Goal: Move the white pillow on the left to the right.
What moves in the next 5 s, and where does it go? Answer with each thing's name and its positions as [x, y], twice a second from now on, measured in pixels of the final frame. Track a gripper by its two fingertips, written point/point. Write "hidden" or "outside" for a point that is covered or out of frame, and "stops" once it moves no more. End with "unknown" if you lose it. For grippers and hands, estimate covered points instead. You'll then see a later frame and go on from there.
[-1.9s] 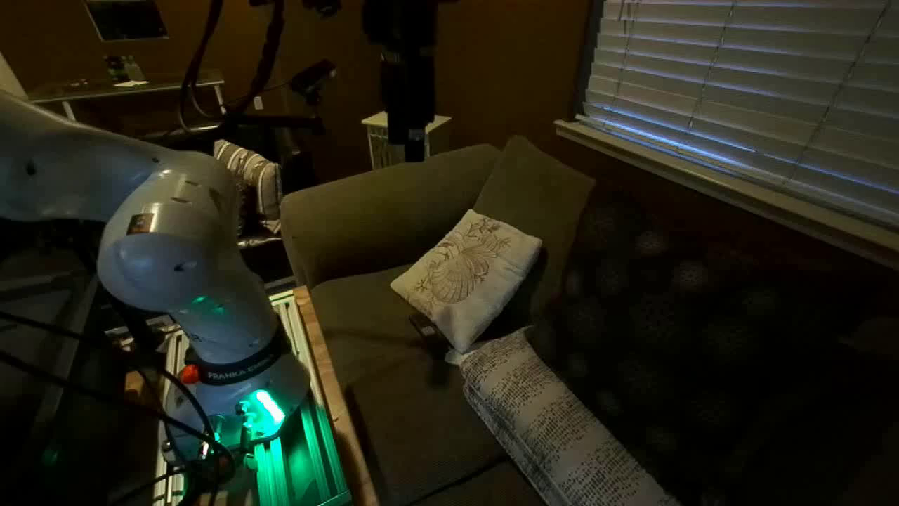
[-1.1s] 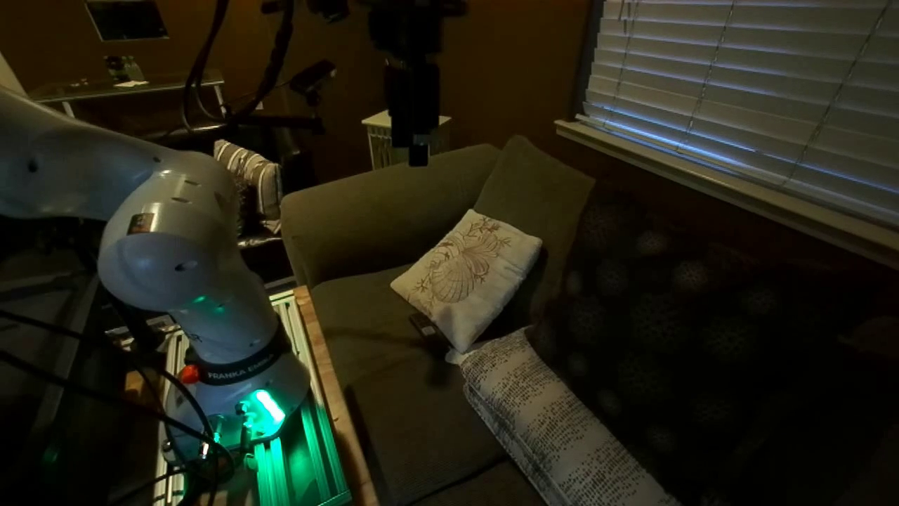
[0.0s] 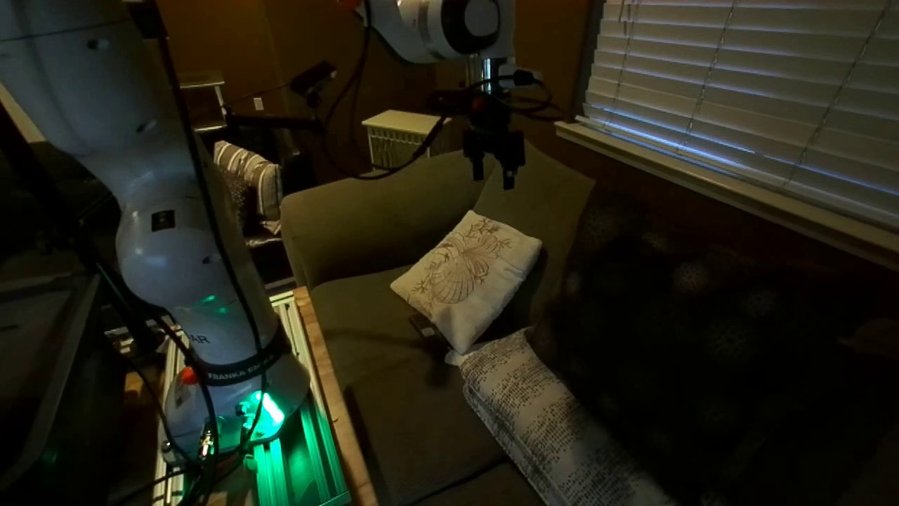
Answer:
gripper: [509, 187]/[482, 179] [513, 188]/[485, 180] [510, 189]/[482, 181] [507, 192]/[480, 184] [516, 211]/[490, 202] [515, 215]/[490, 206] [510, 223]/[487, 214] [522, 230]/[502, 219] [521, 233]/[503, 221] [522, 238]/[506, 223] [524, 245]/[513, 227]

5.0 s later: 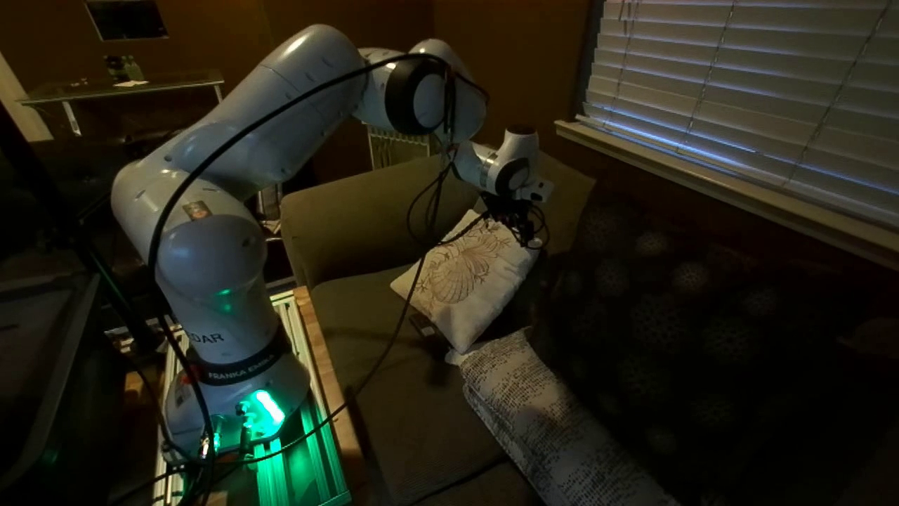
gripper: [524, 245]/[513, 227] [527, 249]/[517, 232] [530, 251]/[520, 234] [529, 251]/[520, 237] [519, 246]/[516, 241] [509, 237]/[509, 236] [507, 224]/[506, 224] [498, 214]/[498, 214] [489, 205]/[489, 204] [480, 202]/[480, 202] [480, 197]/[479, 196]

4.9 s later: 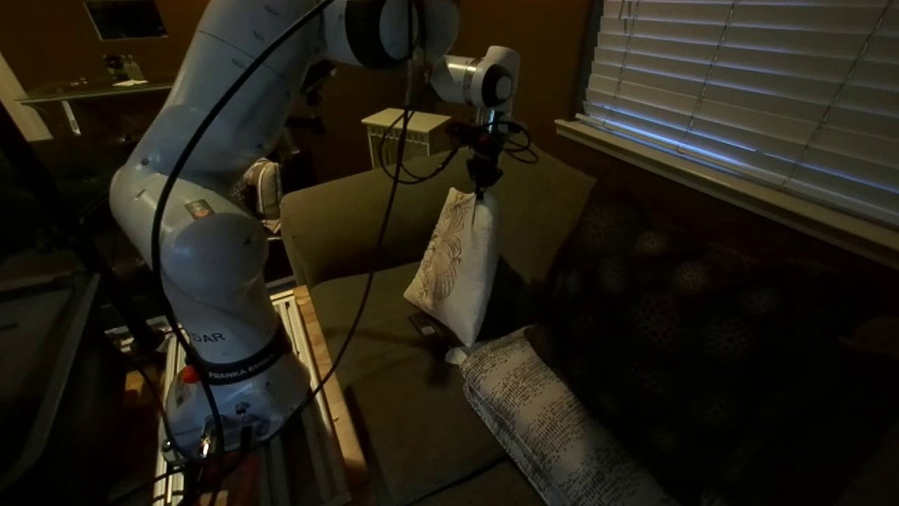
white pillow with seashell print: [458, 264] [461, 263] [465, 261] [467, 258] [466, 250] [465, 241] [466, 236] [474, 241] [483, 245] [488, 248] [491, 248]
gripper: [480, 200]/[479, 199] [476, 188]/[475, 188] [479, 187]/[478, 186] [479, 187]/[479, 187] [473, 178]/[472, 178] [468, 163]/[468, 163] [452, 149]/[452, 149] [449, 143]/[449, 143] [466, 138]/[466, 139] stops

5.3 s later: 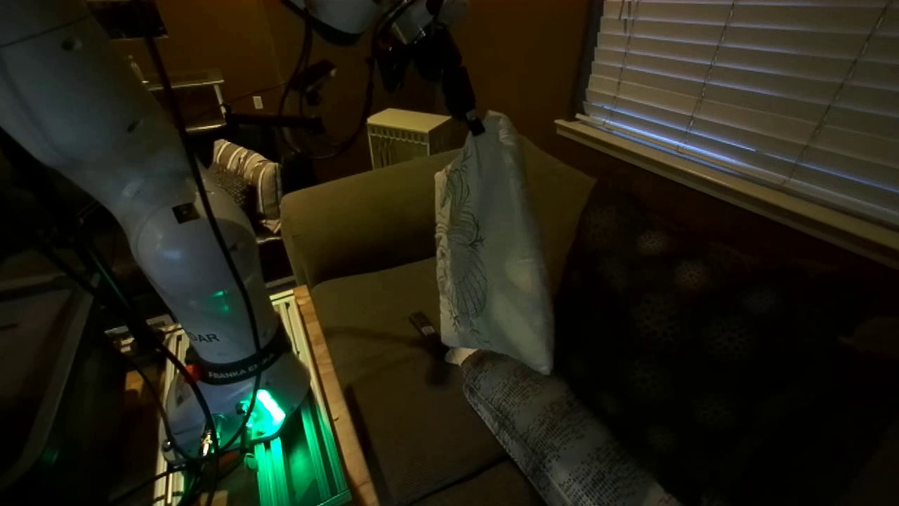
white pillow with seashell print: [493, 249] [518, 257] [542, 264] [564, 272] [556, 263] [572, 287] [574, 306] [579, 313] [583, 319] [586, 325] [588, 327]
gripper: [481, 133]/[481, 133] [508, 130]/[508, 131] [538, 139]/[537, 139] [558, 148]/[558, 149] [559, 146]/[558, 146] [576, 168]/[576, 168] [585, 189]/[585, 189] [597, 199]/[597, 198] [607, 212]/[606, 212] [613, 222]/[613, 221] [620, 226]/[620, 226]

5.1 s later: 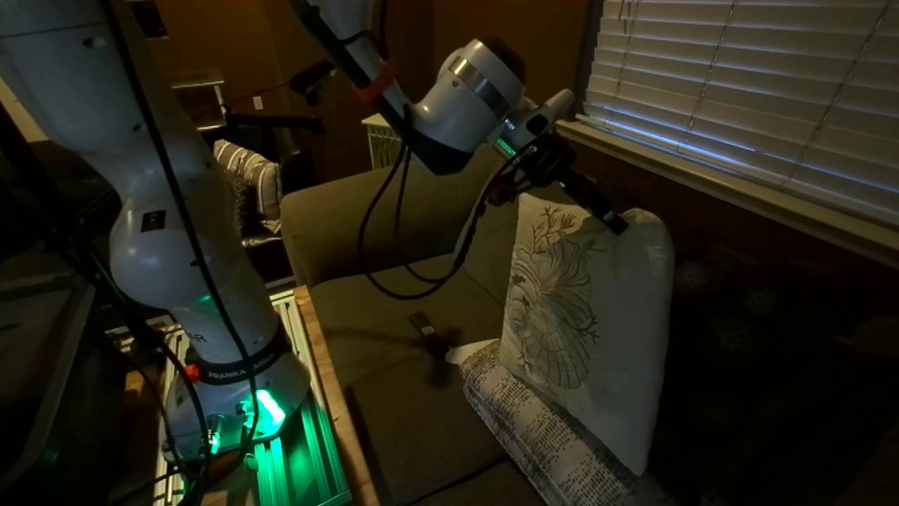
white pillow with seashell print: [589, 327] [592, 334] [597, 340] [600, 344] [603, 348] stops
gripper: [623, 228]/[622, 228] [637, 245]/[637, 244] [653, 260]/[653, 260] [665, 269]/[665, 268] [670, 276]/[669, 275] [670, 278]/[669, 276] [672, 283]/[667, 272] [671, 287]/[661, 263] [670, 283]/[658, 255] [655, 296]/[650, 262] [648, 297]/[648, 262]

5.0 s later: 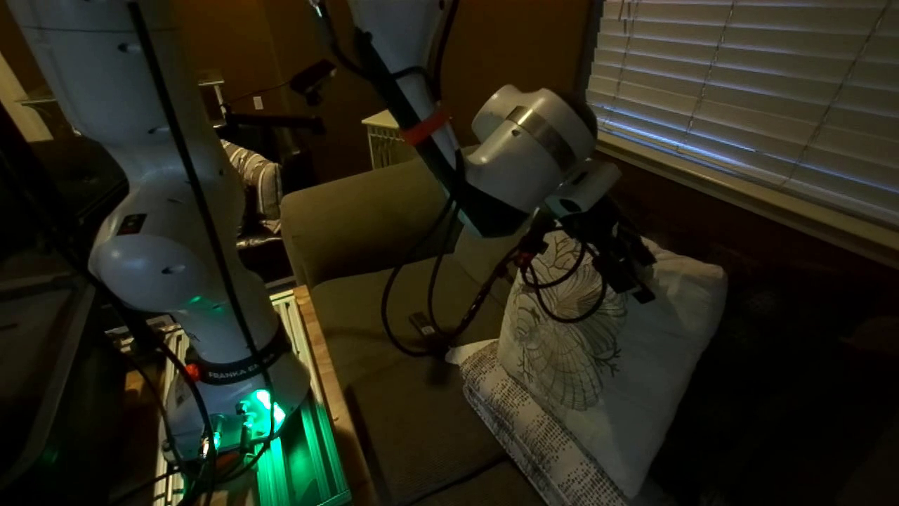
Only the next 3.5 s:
gripper: [648, 297]/[648, 262] [653, 276]/[653, 241] [653, 266]/[652, 232] [626, 255]/[627, 220] [596, 241]/[602, 212] [609, 183]/[609, 163] [605, 169]/[598, 145] [581, 175]/[574, 147]

